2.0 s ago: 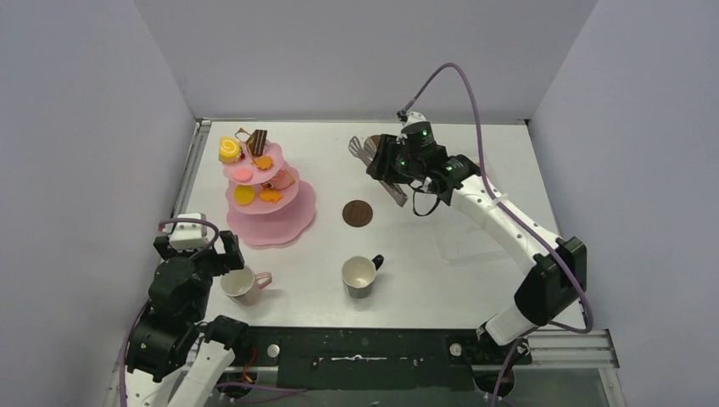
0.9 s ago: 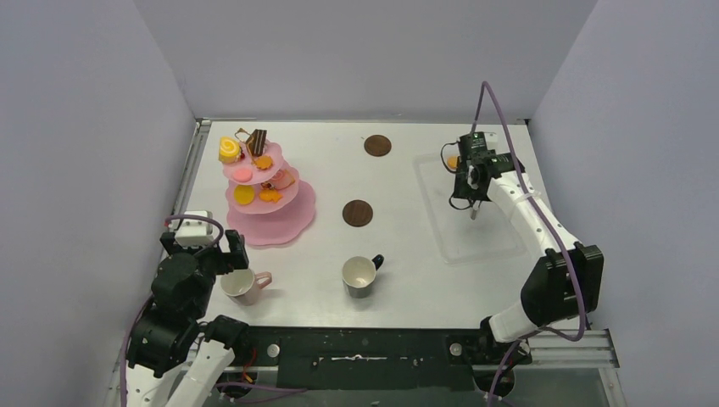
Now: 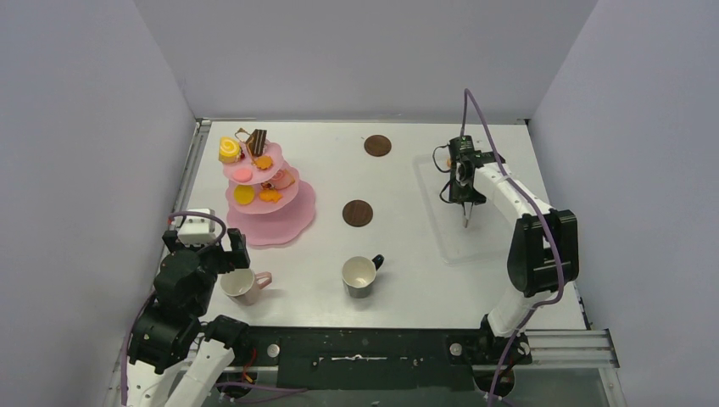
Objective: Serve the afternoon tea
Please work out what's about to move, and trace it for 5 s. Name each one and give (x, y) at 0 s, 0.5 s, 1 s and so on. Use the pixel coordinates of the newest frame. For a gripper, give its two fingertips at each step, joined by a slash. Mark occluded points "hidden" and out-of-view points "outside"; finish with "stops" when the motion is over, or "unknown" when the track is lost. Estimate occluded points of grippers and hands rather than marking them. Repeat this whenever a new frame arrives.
metal tongs: (465, 198) (461, 191) (431, 189) (386, 187) (342, 186) (322, 195) (322, 195) (349, 184) (413, 171) (466, 167) (492, 171)
green macaron: hidden hidden hidden hidden (310, 172) hidden hidden (299, 195) stops
robot's right gripper: (461, 202)/(472, 203) (455, 197)/(465, 197) (421, 191)/(431, 191) (366, 193)/(375, 193) (329, 187)/(337, 188) (307, 196)/(317, 198) (308, 196)/(318, 197) (339, 185)/(349, 187) (398, 172)/(411, 172) (463, 176)/(478, 177) (479, 177)/(494, 179)

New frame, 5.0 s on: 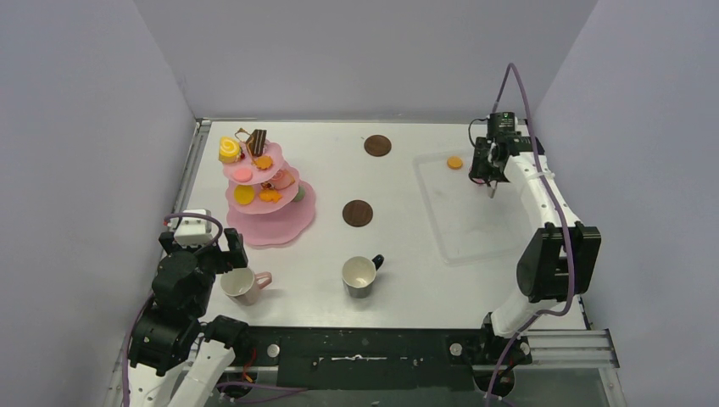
metal tongs: (492, 171) (492, 176) (487, 179) (482, 184) (479, 185) (471, 181) (436, 182) (378, 203) (346, 218) (317, 228) (299, 230)
pink cake slice: (479, 173) (479, 173) (479, 173) (478, 172) (472, 166) (462, 162) (417, 158) (347, 182) (318, 202) (291, 218) (276, 221)
robot's right gripper: (479, 177)/(495, 179) (479, 184)/(494, 187) (474, 187)/(489, 189) (473, 190)/(488, 192) (477, 192)/(486, 194) (469, 187)/(476, 188) (434, 181)/(441, 181) (368, 206)/(375, 205) (334, 222)/(341, 221) (307, 233)/(314, 231) (289, 234)/(297, 233)

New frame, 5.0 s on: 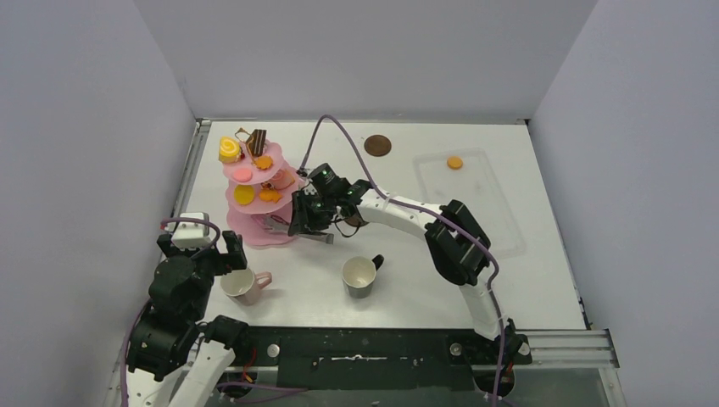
metal tongs: (299, 230) (300, 231) (312, 228) (327, 223) (381, 196) (434, 170) (460, 165) (460, 165) (461, 166) (463, 166) (459, 172)
robot's right gripper: (289, 234)/(297, 233) (289, 234)/(299, 233) (301, 228)/(312, 227) (318, 226)/(329, 225) (366, 198)/(377, 197) (426, 174)/(440, 173) (453, 175)/(468, 175) (451, 172)/(466, 172) stops

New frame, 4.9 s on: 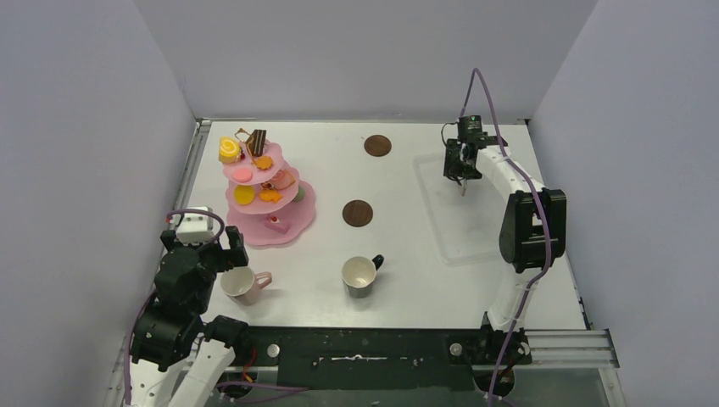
metal tongs: (460, 171) (459, 177) (454, 174) (442, 176) (403, 188) (360, 206) (338, 214) (331, 214) (324, 215) (368, 196) (445, 178)
round orange cookie: hidden hidden hidden hidden (389, 172) (342, 193) (317, 204) (309, 209) (300, 213) stops
robot's right gripper: (450, 176)/(463, 177) (451, 178)/(462, 179) (445, 181)/(455, 182) (438, 182)/(448, 182) (392, 191)/(402, 189) (339, 214)/(349, 210) (322, 219)/(332, 215) (315, 221)/(326, 216) (314, 219)/(326, 214) (358, 200)/(371, 197) (432, 183)/(445, 184)

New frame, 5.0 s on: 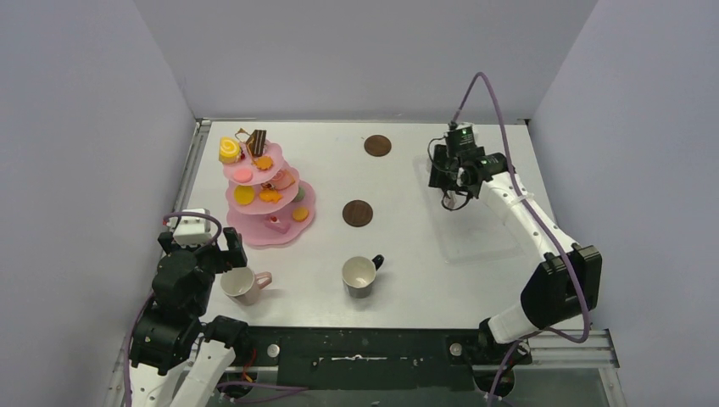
metal tongs: (448, 178) (481, 181) (482, 174) (479, 189) (480, 198) stops
round brown coaster: (377, 145) (377, 145) (377, 145) (377, 145) (377, 145) (377, 145) (377, 145) (377, 145) (377, 145) (377, 145) (355, 159)
robot's right gripper: (433, 182)/(447, 184) (468, 186)/(482, 192) (477, 177)/(490, 183) (472, 188)/(487, 194) (464, 192)/(489, 202) (459, 189)/(488, 199) (428, 164)/(440, 168) (397, 151)/(397, 151) (376, 133)/(376, 133) (365, 143)/(365, 143) (343, 162)/(343, 162)

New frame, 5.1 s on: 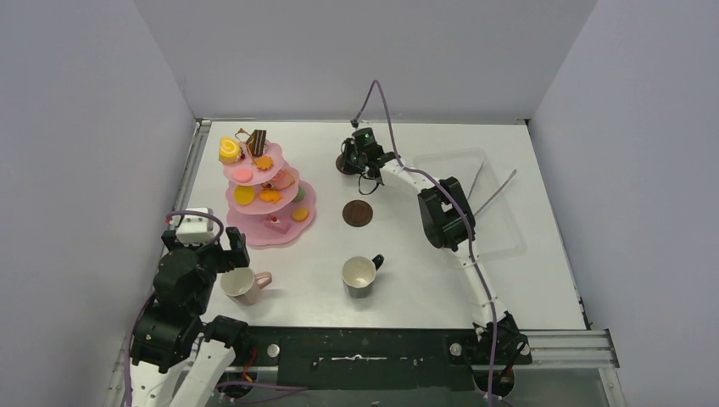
round brown coaster: (349, 163) (342, 174) (340, 181) stops
round brown coaster: (357, 212) (357, 212) (357, 212) (357, 212) (357, 212) (357, 212) (348, 215) (339, 217) stops
robot's right gripper: (337, 166)/(337, 166) (334, 181)/(334, 181) (338, 187)/(338, 187) (339, 192)/(345, 192) (356, 210)/(365, 210) (360, 209)/(369, 210) (351, 213)/(360, 214) (342, 218)/(351, 218) (373, 187)/(384, 185) (391, 244)/(393, 222) (391, 260)/(384, 239)

